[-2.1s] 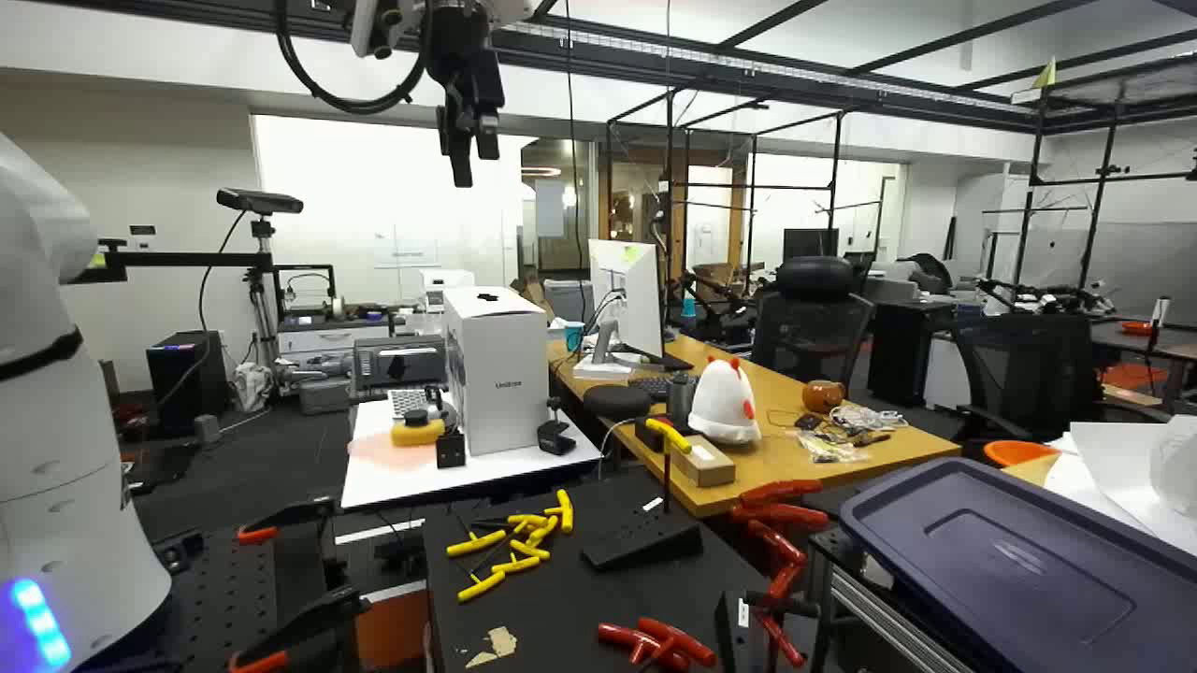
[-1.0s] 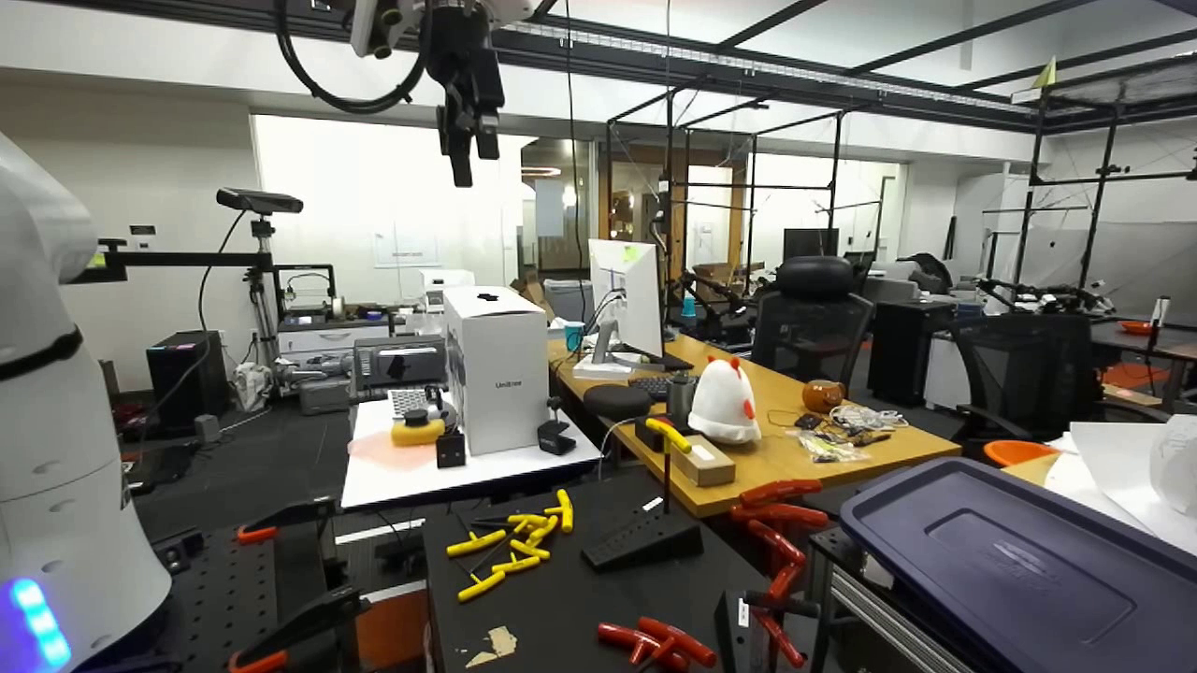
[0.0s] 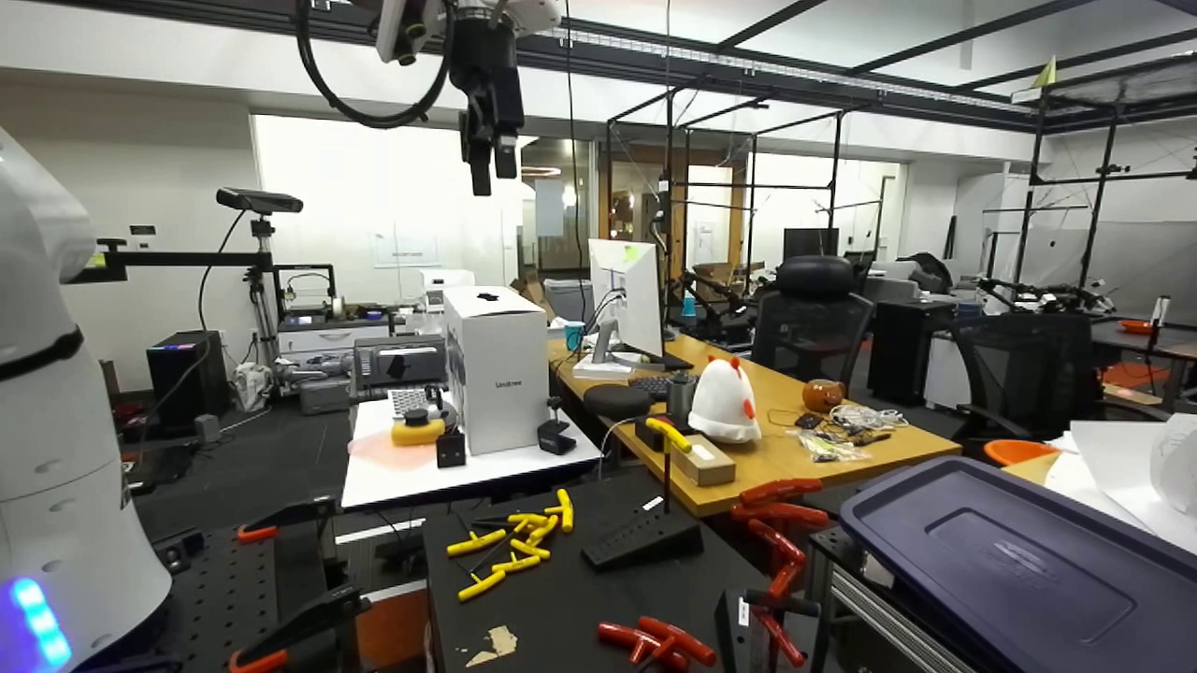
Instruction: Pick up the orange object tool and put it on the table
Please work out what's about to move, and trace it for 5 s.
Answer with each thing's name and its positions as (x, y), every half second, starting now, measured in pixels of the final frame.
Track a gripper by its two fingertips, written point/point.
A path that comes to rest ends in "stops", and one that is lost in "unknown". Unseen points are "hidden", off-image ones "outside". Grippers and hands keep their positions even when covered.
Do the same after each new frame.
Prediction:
gripper: (510, 180)/(486, 196) (555, 214)/(531, 219) (620, 255)/(593, 253) (679, 280)/(649, 275) (724, 299)/(693, 290) (753, 318)/(721, 304) (772, 341)/(740, 325) (786, 366)/(754, 347) (797, 385)/(765, 364) (800, 415)/(768, 388) (801, 453)/(763, 419)

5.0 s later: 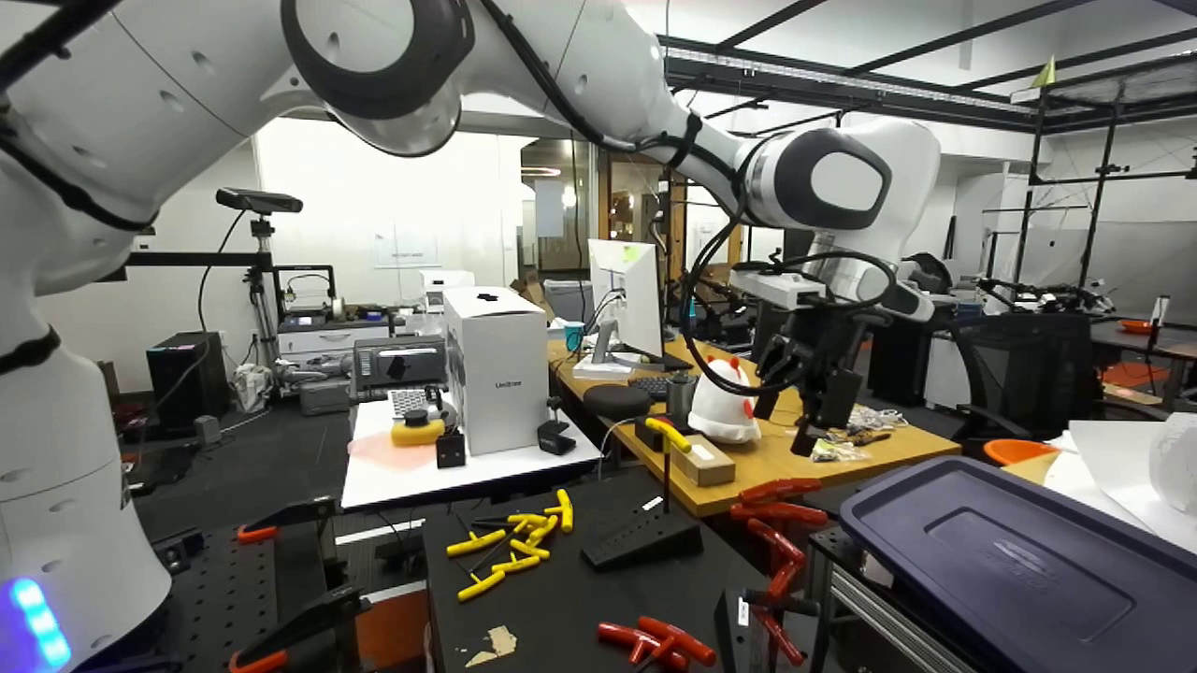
orange-red T-handle hex key: (776, 523) (776, 523) (776, 523) (776, 523) (775, 523) (773, 522) (772, 520) (772, 520) (772, 509) (763, 494) (755, 491)
black stand with red hex keys: (765, 606) (765, 606) (765, 606) (765, 606) (765, 606) (764, 605) (763, 603) (763, 602) (766, 593) (761, 579) (756, 575)
gripper: (801, 453)/(763, 419) (792, 469)/(749, 432) (778, 484)/(737, 445) (809, 504)/(763, 466) (817, 515)/(770, 476) (807, 513)/(775, 485) (794, 506)/(787, 500) (789, 507)/(785, 504) (787, 498)/(783, 495) (776, 469)/(773, 466) (767, 472)/(764, 469)

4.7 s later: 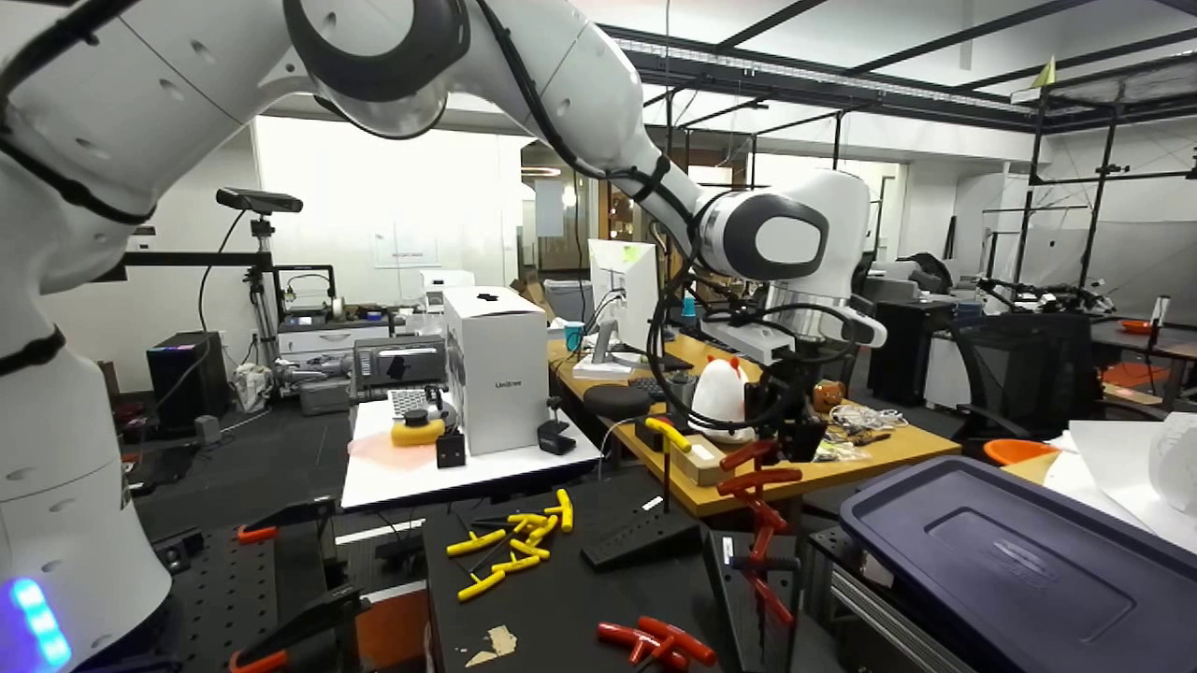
orange-red T-handle hex key: (756, 488) (755, 493) (754, 499) (752, 505) (745, 515) (745, 524) stops
black stand with red hex keys: (756, 572) (757, 577) (758, 583) (758, 590) (748, 602) stops
gripper: (771, 470)/(767, 467) (767, 473)/(764, 470) (774, 479)/(771, 476) (773, 489)/(770, 486) (762, 504)/(759, 502) (757, 509)/(747, 501) (770, 499)/(741, 478) (771, 486)/(744, 455) (768, 503)/(747, 461) (780, 476)/(757, 436) (789, 499)/(763, 460)

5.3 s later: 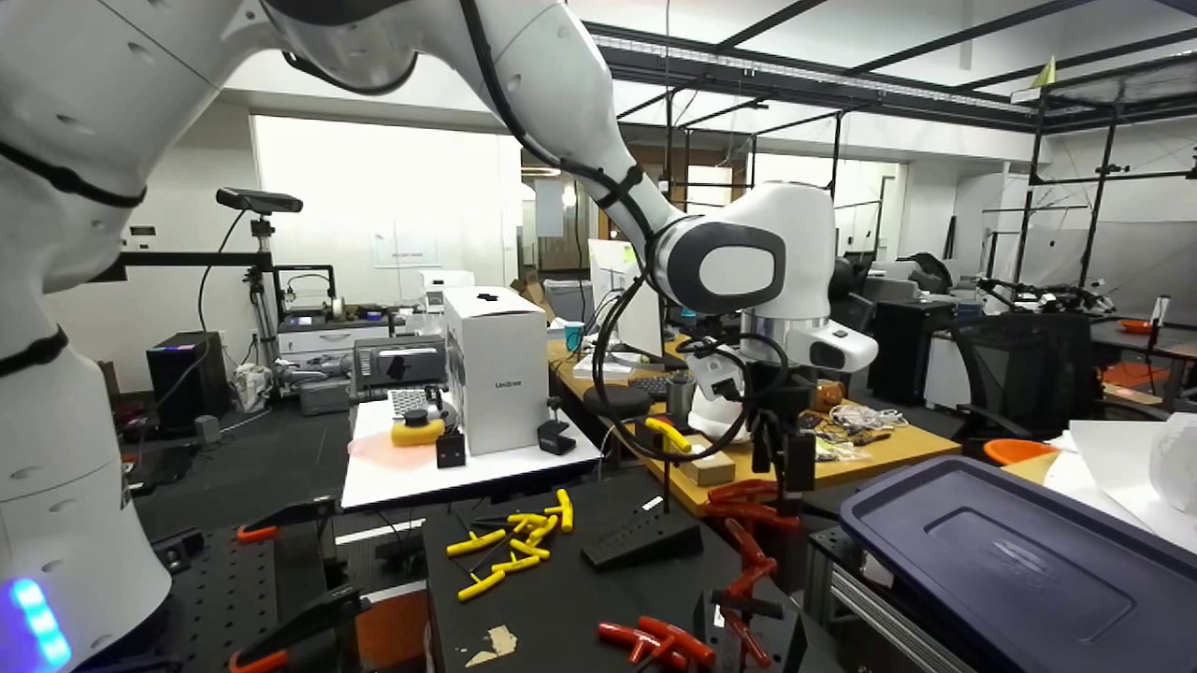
gripper: (790, 513)/(763, 473) (778, 513)/(754, 473) (763, 511)/(750, 489) (762, 507)/(754, 494) (759, 506)/(751, 494) (754, 503)/(746, 491) (752, 500)/(743, 488) (755, 475)/(747, 464) (759, 475)/(747, 460) (766, 476)/(741, 445) (763, 481)/(738, 450)

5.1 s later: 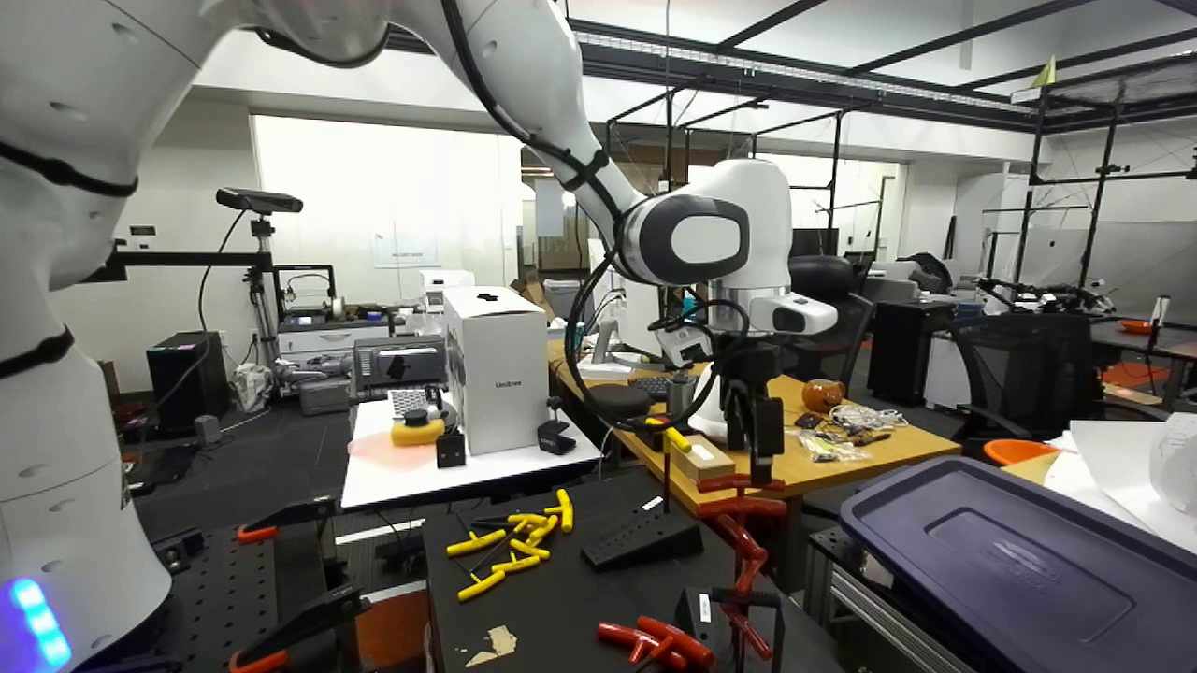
orange-red T-handle hex key: (739, 518) (739, 518) (739, 518) (739, 518) (739, 518) (740, 515) (742, 508) (741, 499) (737, 485) (725, 475) (696, 469)
gripper: (763, 481)/(738, 450) (756, 485)/(738, 461) (753, 487)/(739, 468) (749, 486)/(740, 474) (747, 484)/(742, 478) (747, 482)/(743, 476) (751, 469)/(746, 463) (751, 465)/(746, 459) (749, 453)/(744, 448) (739, 433)/(735, 428) (714, 430)/(709, 426)

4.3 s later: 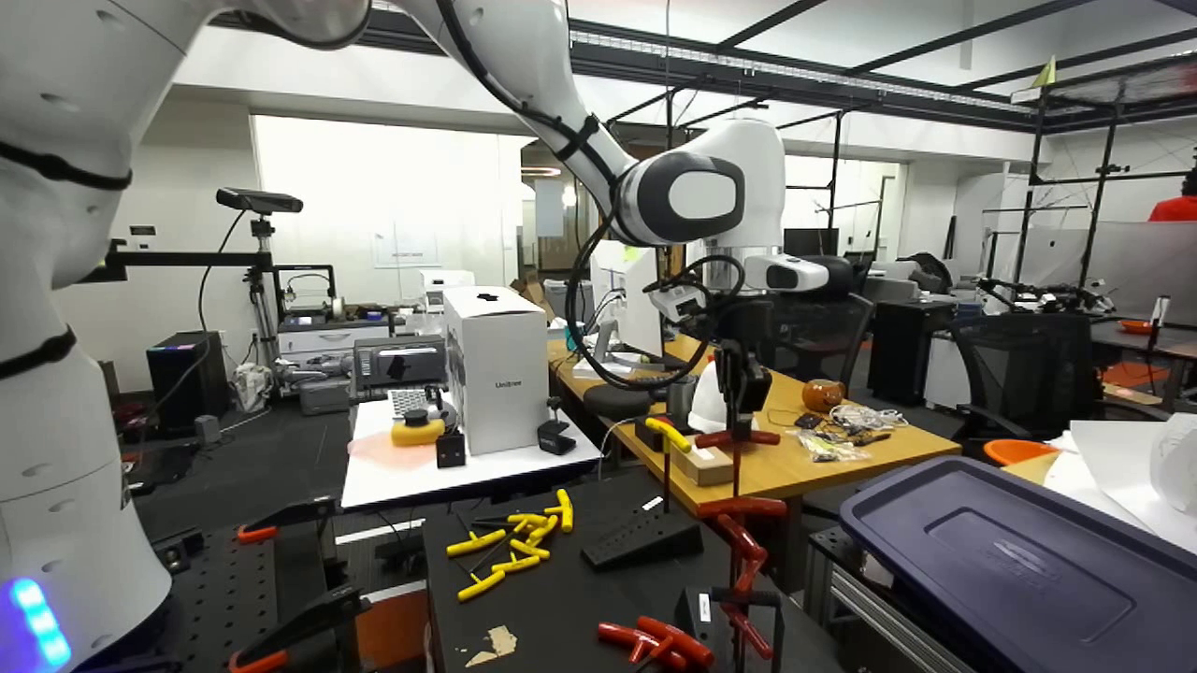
orange-red T-handle hex key: (735, 477) (706, 471) (676, 465) (652, 462) (649, 472) (649, 485) (651, 499) (649, 512) (635, 525) (620, 536) (622, 541)
gripper: (743, 438)/(738, 433) (727, 431)/(722, 426) (684, 423)/(680, 419) (668, 421)/(663, 417) (666, 428)/(659, 426) (669, 448)/(662, 446) (673, 463)/(666, 461) (677, 472)/(670, 470) (659, 489)/(652, 487) (647, 500)/(639, 498) (645, 502)/(637, 501)

